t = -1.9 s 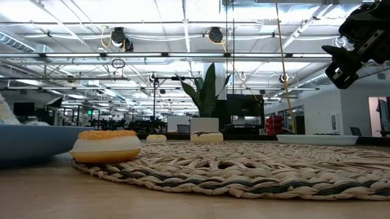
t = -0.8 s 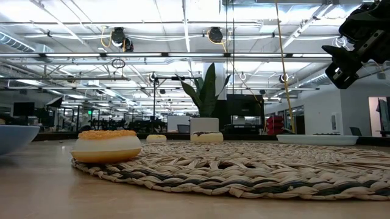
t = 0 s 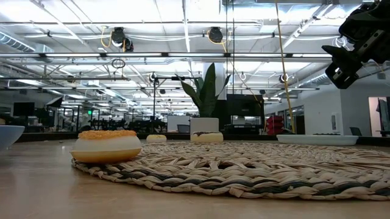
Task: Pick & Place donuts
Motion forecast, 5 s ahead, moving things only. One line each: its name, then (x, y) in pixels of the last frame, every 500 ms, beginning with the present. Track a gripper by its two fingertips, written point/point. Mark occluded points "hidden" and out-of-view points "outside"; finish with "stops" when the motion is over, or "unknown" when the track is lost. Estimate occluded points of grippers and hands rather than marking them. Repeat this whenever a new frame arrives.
blue plate: (5, 137) (5, 137) (5, 137) (5, 137) (7, 138) (12, 140) (19, 141) (27, 143) (30, 144) stops
robot's left gripper: outside outside outside (17, 59)/(4, 40) (5, 80)/outside outside (58, 146)/(43, 149) (80, 144)/(71, 148) (168, 67)/(168, 68) (199, 72)/(205, 70) (213, 113)/(221, 112)

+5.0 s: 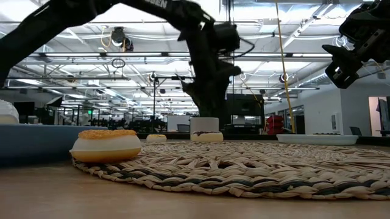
large chocolate-topped donut: (207, 137) (207, 137) (207, 137) (207, 137) (204, 127) (184, 78) (137, 50) (80, 86) (56, 102) (56, 115) (46, 119)
robot's left gripper: (213, 113)/(221, 112) (191, 127)/(207, 128) (188, 137)/(202, 139) (196, 138)/(203, 138) (200, 129)/(204, 128) (177, 82)/(179, 79) (141, 51)/(140, 46) (83, 86)/(80, 82) (61, 110)/(57, 106) (66, 115)/(64, 111) (38, 117)/(32, 103)

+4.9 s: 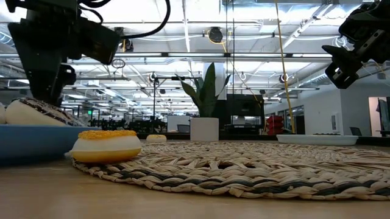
small orange-topped donut: (107, 147) (107, 147) (107, 147) (107, 147) (109, 146) (108, 146) (124, 128) (184, 62) (197, 64) (204, 79) (208, 103)
robot's left gripper: (48, 117)/(42, 104) (66, 97)/(66, 73) (132, 50)/(113, 18) (143, 107)/(116, 95) (135, 149)/(104, 150) (137, 149)/(110, 150) (140, 135)/(130, 134) (203, 51)/(203, 49) (213, 55)/(215, 53) (213, 55)/(215, 53) (215, 52)/(217, 51)
robot's right gripper: (347, 54)/(328, 76) (347, 54)/(328, 76) (347, 53)/(328, 76) (347, 54)/(328, 77) (347, 55)/(328, 78) (347, 55)/(328, 78) (347, 55)/(328, 78) (346, 54)/(328, 78) (341, 50)/(325, 74) (337, 42)/(319, 64) (310, 78)/(302, 89)

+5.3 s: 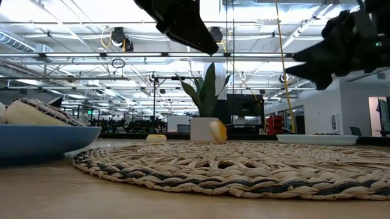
small orange-topped donut: (218, 131) (248, 134) (251, 138) (251, 138) (251, 138) (250, 133) (256, 110) (297, 96) (299, 110) (296, 125) (297, 130)
robot's left gripper: (216, 52)/(217, 51) (213, 54)/(215, 54) (206, 62)/(207, 62) (196, 71)/(197, 72) (196, 71)/(197, 71) (196, 71)/(198, 71) (196, 71)/(198, 71) (196, 71)/(198, 71) (197, 70)/(199, 70) (197, 70)/(199, 70) (204, 64)/(207, 63)
robot's right gripper: (297, 84)/(292, 94) (256, 126)/(260, 128) (238, 123)/(242, 122) (256, 134)/(260, 130) (245, 150)/(250, 145) (247, 151)/(250, 148) (252, 125)/(253, 124) (295, 111)/(296, 111) (295, 121)/(296, 122) (292, 143)/(295, 143) (292, 140)/(298, 138)

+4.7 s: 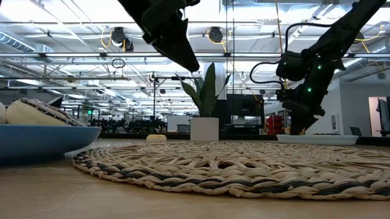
small orange-topped donut: (295, 131) (299, 128) (296, 136) (296, 137) (296, 137) (295, 134) (288, 126) (294, 129) (300, 132) (298, 134) (295, 135)
robot's left gripper: (197, 70)/(199, 70) (213, 54)/(216, 52) (231, 29)/(236, 24) (234, 23)/(239, 18) stops
robot's right gripper: (293, 146)/(296, 145) (292, 139)/(300, 136) (292, 138)/(300, 136) (291, 142)/(297, 139) (294, 144)/(297, 142) (297, 141)/(297, 141) (290, 131)/(290, 131) (297, 135)/(297, 135) (302, 137)/(302, 137) (301, 143)/(301, 143) (304, 143)/(304, 143)

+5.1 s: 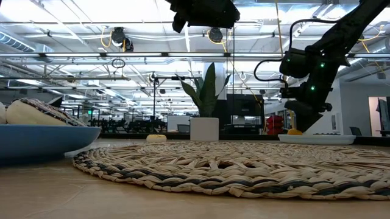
robot's left gripper: (234, 23)/(239, 18) (234, 24)/(239, 18) (234, 24)/(239, 18) (234, 24)/(239, 18) (241, 8)/(246, 0) (185, 73)/(188, 75) (149, 115)/(151, 116) (152, 130)/(151, 135) (151, 134)/(152, 139) (155, 135)/(156, 138) (155, 141)/(155, 145)
robot's right gripper: (304, 143)/(305, 143) (311, 143)/(315, 140) (303, 140)/(311, 136) (288, 122)/(295, 121) (281, 113)/(287, 114) (280, 112)/(286, 113) (279, 112)/(285, 113) (280, 112)/(286, 113) (281, 113)/(286, 114) (282, 120)/(288, 121) (282, 120)/(288, 121)

